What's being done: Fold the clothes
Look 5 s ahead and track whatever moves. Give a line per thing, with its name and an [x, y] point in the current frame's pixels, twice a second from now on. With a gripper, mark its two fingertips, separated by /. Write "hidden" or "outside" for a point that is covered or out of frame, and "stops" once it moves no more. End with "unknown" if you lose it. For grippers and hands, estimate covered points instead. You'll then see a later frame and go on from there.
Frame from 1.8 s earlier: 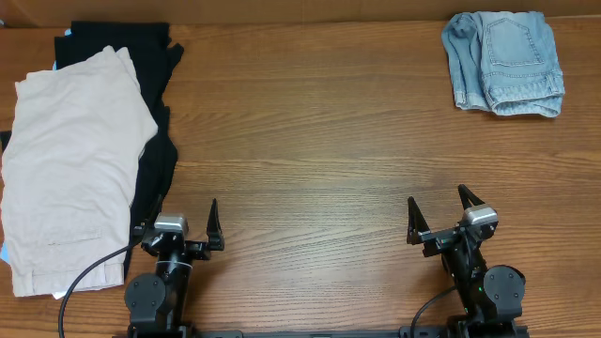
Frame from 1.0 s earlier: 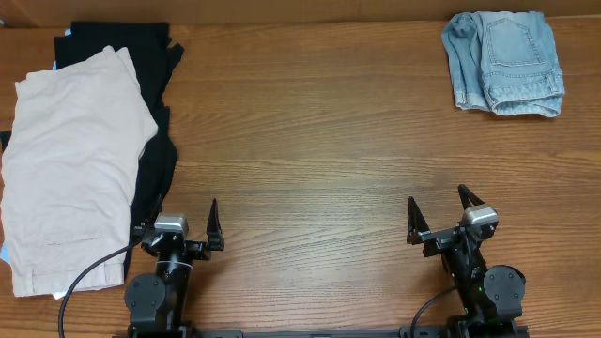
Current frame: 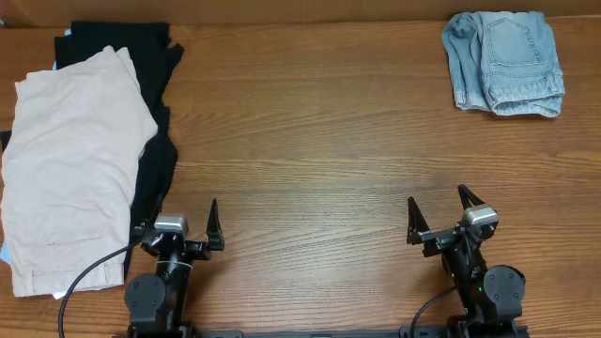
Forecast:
beige shorts: [72, 172] [72, 172] [72, 172] [72, 172] [72, 172] [72, 172] [72, 172] [72, 172] [88, 171] [110, 169] [138, 163]
black garment: [99, 152] [99, 152] [99, 152] [99, 152] [99, 152] [99, 152] [99, 152] [99, 152] [104, 150] [111, 148] [121, 147]
light blue garment: [71, 158] [71, 158] [71, 158] [71, 158] [71, 158] [71, 158] [71, 158] [71, 158] [82, 157] [96, 156] [113, 156]
robot's left gripper: [163, 197]/[214, 200] [163, 197]/[214, 200] [160, 196]/[211, 199] [143, 171]/[200, 173] [157, 118]/[207, 122] [144, 116]/[188, 118] [135, 136]/[165, 134] [143, 138]/[147, 138] [139, 131]/[139, 131] [196, 114]/[197, 114] [212, 111]/[249, 116]
robot's right gripper: [411, 199]/[458, 187] [411, 198]/[459, 187] [413, 196]/[462, 183] [420, 166]/[473, 151] [387, 122]/[429, 112] [364, 136]/[397, 132] stops

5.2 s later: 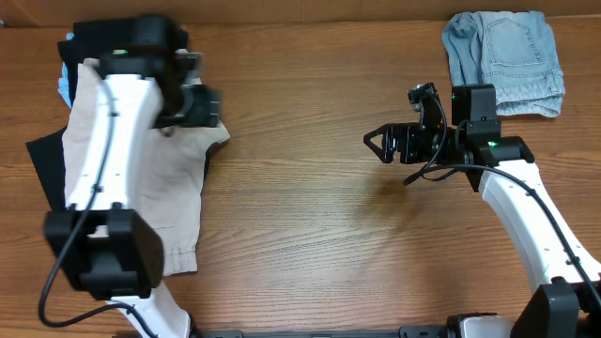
beige shorts: [138, 163] [138, 163] [138, 163] [138, 163] [140, 163] [142, 163] [189, 149] [268, 158] [291, 161] [301, 163] [306, 163]
robot's left gripper: [174, 123]/[212, 119] [74, 149]/[109, 131] [57, 177]/[90, 157] [62, 176]/[90, 161] [84, 171]/[84, 171] [151, 132]/[151, 132] [338, 112]/[338, 112] [408, 149]/[410, 150] [437, 132]/[438, 132] [385, 131]/[421, 151] [202, 128]/[244, 121]
robot's right gripper: [365, 140]/[397, 137] [365, 140]/[397, 137] [366, 140]/[398, 137] [367, 139]/[399, 136] [367, 139]/[399, 136] [382, 129]/[410, 132] [431, 129]/[459, 140] [449, 130]/[477, 144] [470, 128]/[497, 146] stops

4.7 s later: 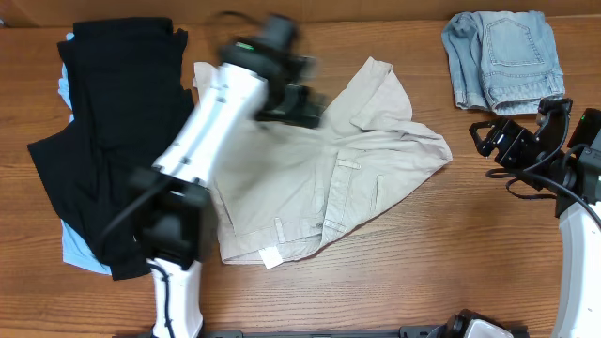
black garment: [121, 147] [121, 147] [117, 147] [100, 148] [89, 151] [86, 153] stops
light blue garment: [113, 156] [113, 156] [107, 155] [86, 156] [75, 158] [71, 159] stops
robot's left gripper: [283, 117]/[324, 122] [168, 159]/[208, 145] [166, 172]/[204, 158] [116, 182]/[158, 169] [96, 188]/[140, 172] [125, 87]/[174, 79] [145, 75]/[194, 71] stops
robot's right gripper: [471, 128]/[500, 147] [470, 130]/[499, 148] [470, 130]/[499, 148] [470, 129]/[500, 147] [464, 131]/[493, 149] [357, 130]/[393, 130] [329, 160]/[363, 156] [347, 176]/[373, 175] [329, 160]/[359, 155] [333, 161]/[359, 156] [347, 156]/[357, 155]

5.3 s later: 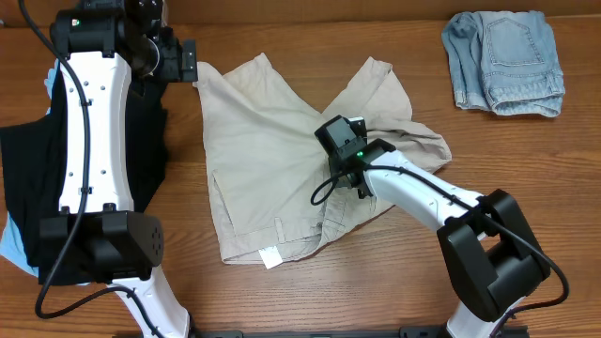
beige shorts: [306, 163] [306, 163] [307, 163] [308, 164] [310, 166] [320, 179] [323, 183] stops
robot's right gripper: [353, 166]/[358, 166] [321, 152]/[347, 144] [338, 164]/[360, 158] [366, 167]/[370, 166] [393, 201]/[402, 202] [398, 276]/[410, 279] [379, 273]/[413, 285] [370, 152]/[404, 161] [391, 142]/[422, 151] [384, 120]/[415, 121] [359, 141]/[390, 135]

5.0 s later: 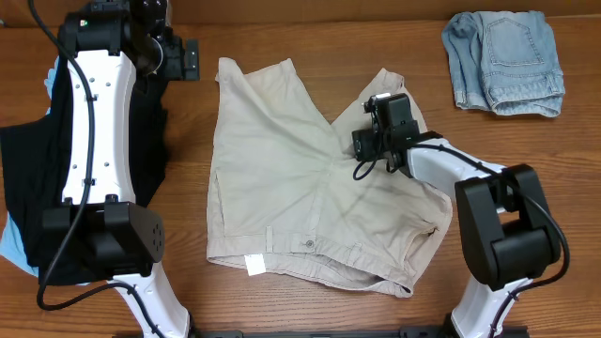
robot's right gripper: [360, 141]/[391, 135] [391, 129]/[397, 129] [439, 96]/[449, 98] [447, 107]/[474, 118] [419, 124]/[448, 135] [419, 132]/[445, 142] [434, 124]/[460, 134] [435, 130]/[449, 136] [462, 89]/[465, 90] [454, 95]/[469, 101] [439, 126]/[453, 133]

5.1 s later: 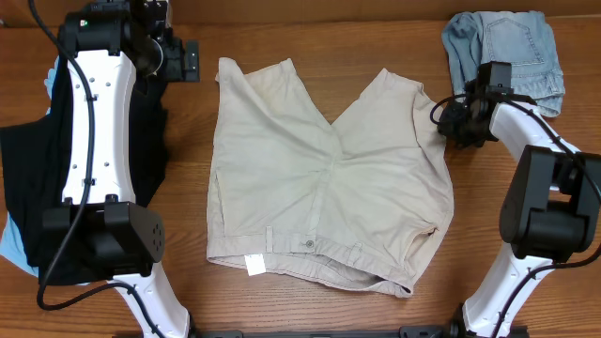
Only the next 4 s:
beige shorts: [327, 183] [329, 179] [330, 174] [332, 172] [332, 172] [332, 172] [332, 172] [328, 171] [326, 171]
robot's left gripper: [148, 71]/[197, 68] [148, 71]/[197, 68] [148, 71]/[197, 68] [149, 67]/[198, 66] [182, 77]/[221, 78] [205, 90]/[235, 89] [224, 87]/[224, 87] [202, 79]/[202, 79] [207, 86]/[217, 85]
robot's right gripper: [440, 127]/[450, 132] [449, 123]/[449, 123] [480, 75]/[481, 75] [454, 85]/[495, 100] [430, 86]/[471, 101] [429, 96]/[470, 112] stops

